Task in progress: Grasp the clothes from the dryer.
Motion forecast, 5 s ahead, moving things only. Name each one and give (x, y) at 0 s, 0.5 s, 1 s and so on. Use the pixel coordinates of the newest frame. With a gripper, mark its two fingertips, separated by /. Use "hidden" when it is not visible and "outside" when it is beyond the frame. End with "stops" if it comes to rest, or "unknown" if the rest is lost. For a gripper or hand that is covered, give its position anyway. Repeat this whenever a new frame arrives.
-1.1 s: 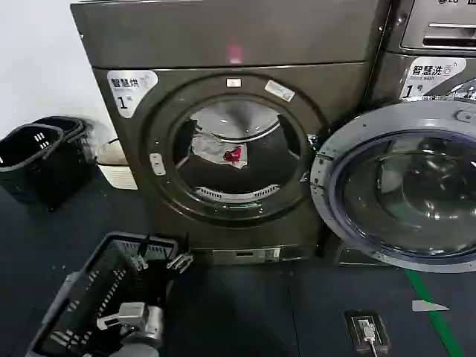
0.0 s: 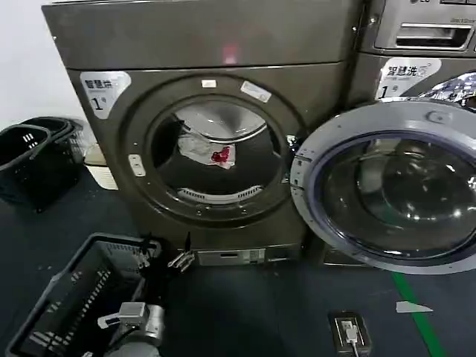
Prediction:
white cloth with red print: (207, 150) (199, 150) (192, 151) (189, 156) (188, 166) (183, 178) (179, 189) (175, 204) hidden hidden hidden
robot's left gripper: (158, 234)/(188, 234) (157, 233)/(188, 232) (157, 232)/(187, 232) (149, 224)/(180, 223) (151, 221)/(182, 221) (158, 222)/(189, 223) (159, 218)/(190, 219) (164, 214)/(194, 216) (162, 217)/(193, 219) (160, 207)/(189, 207) (165, 169)/(190, 169)

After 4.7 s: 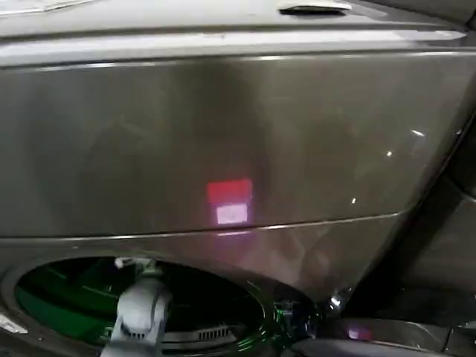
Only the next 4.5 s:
robot's left gripper: (162, 193)/(190, 193) (170, 158)/(194, 159) (192, 154)/(211, 163) (212, 179)/(218, 197) (195, 206)/(191, 225) (190, 217)/(187, 235) (191, 231)/(191, 231) (201, 221)/(201, 221) (221, 184)/(221, 184) (184, 165)/(184, 165)

